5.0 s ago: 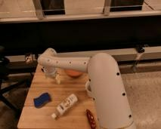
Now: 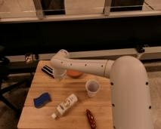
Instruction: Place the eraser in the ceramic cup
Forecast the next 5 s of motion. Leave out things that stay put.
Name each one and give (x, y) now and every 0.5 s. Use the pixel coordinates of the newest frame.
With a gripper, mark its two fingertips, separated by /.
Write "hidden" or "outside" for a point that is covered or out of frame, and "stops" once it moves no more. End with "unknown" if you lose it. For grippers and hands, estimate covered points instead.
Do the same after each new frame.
robot's right gripper: (58, 88)/(57, 87) (61, 89)/(56, 87) (63, 90)/(50, 82) (63, 90)/(49, 81) (62, 90)/(49, 80) (60, 91)/(49, 79) (57, 92)/(49, 79) (55, 92)/(50, 77) (53, 91)/(50, 75) (52, 89)/(52, 73) (51, 87)/(53, 71)

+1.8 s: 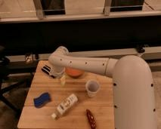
robot's right gripper: (62, 90)/(49, 80) (61, 91)/(50, 80) (58, 92)/(49, 79) (56, 92)/(49, 78) (54, 92)/(50, 76) (52, 90)/(51, 74) (51, 88)/(53, 72) (50, 86)/(53, 71) (47, 85)/(51, 70) (46, 83)/(51, 69) (45, 83)/(50, 69)

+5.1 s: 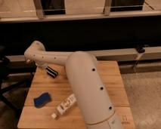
black and white striped eraser: (50, 72) (50, 72) (50, 72) (50, 72) (50, 72) (50, 72) (50, 73) (50, 71) (51, 70) (53, 68) (54, 68)
robot's right gripper: (45, 83)/(49, 69) (44, 83)/(49, 70) (45, 83)/(50, 70) (46, 84)/(51, 71) (47, 84)/(51, 72) (47, 85)/(51, 73) (48, 81)/(50, 76) (50, 77)/(50, 76) (51, 75)/(51, 74) (53, 74)/(53, 73) (54, 73)/(54, 72)

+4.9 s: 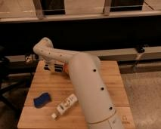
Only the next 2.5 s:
black and white striped eraser: (54, 68) (55, 68) (58, 68) (62, 68) (63, 67) (64, 67)
robot's right gripper: (54, 73)/(54, 72) (55, 73)/(55, 72) (59, 73)/(59, 72) (62, 73)/(62, 72) (63, 73)/(64, 72) (64, 72)/(64, 71)

